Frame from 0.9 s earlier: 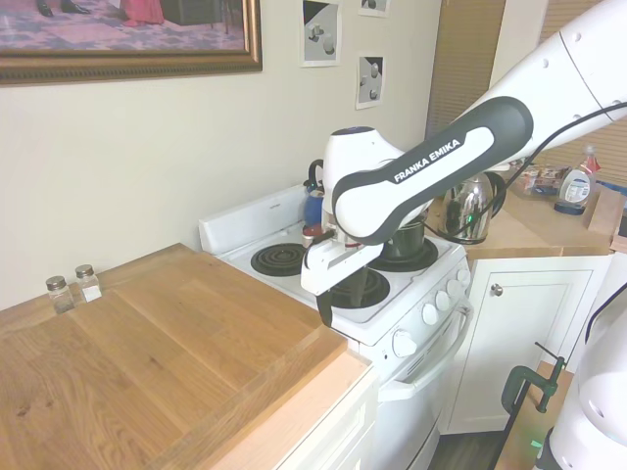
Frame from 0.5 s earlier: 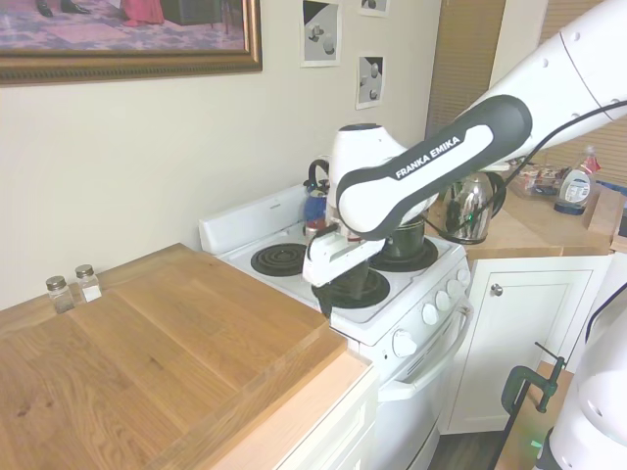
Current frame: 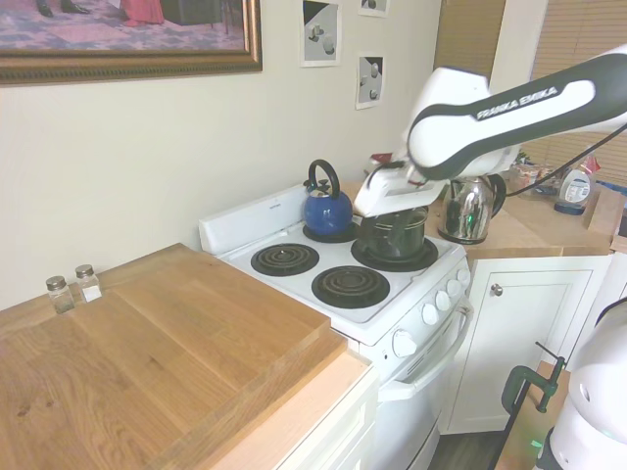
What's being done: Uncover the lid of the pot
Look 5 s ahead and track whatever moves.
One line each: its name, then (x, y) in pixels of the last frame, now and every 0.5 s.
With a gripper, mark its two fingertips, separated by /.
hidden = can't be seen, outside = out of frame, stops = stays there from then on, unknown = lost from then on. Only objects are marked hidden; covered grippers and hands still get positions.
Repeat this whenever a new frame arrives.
glass pot lid: (395, 213) (395, 213) (395, 213) (395, 213) (395, 213) (394, 213) (393, 213) (388, 214) (395, 208) (389, 191) (340, 195)
robot gripper: (362, 250)/(391, 244) (388, 202)/(417, 205) (386, 199)/(414, 201) (382, 199)/(410, 200) (378, 199)/(406, 199) (381, 202)/(399, 201) (384, 201)/(393, 200) (383, 201)/(390, 200) (392, 196)/(399, 195) (383, 178)/(392, 178) (336, 180)/(345, 178)

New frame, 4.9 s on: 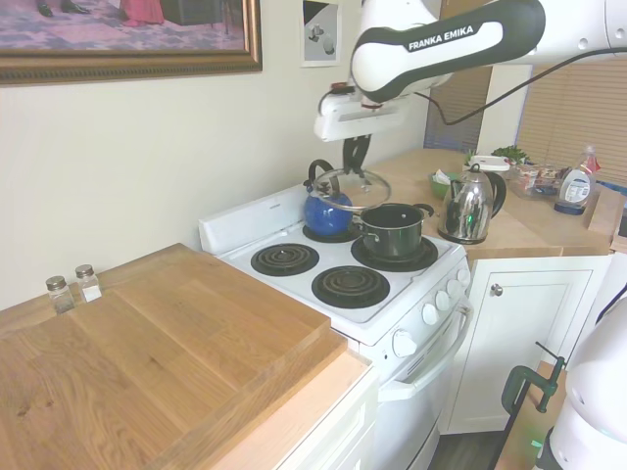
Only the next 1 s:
glass pot lid: (351, 188) (273, 243) (228, 279)
robot gripper: (347, 173)/(356, 171) (263, 228)/(273, 223) (219, 265)/(228, 260)

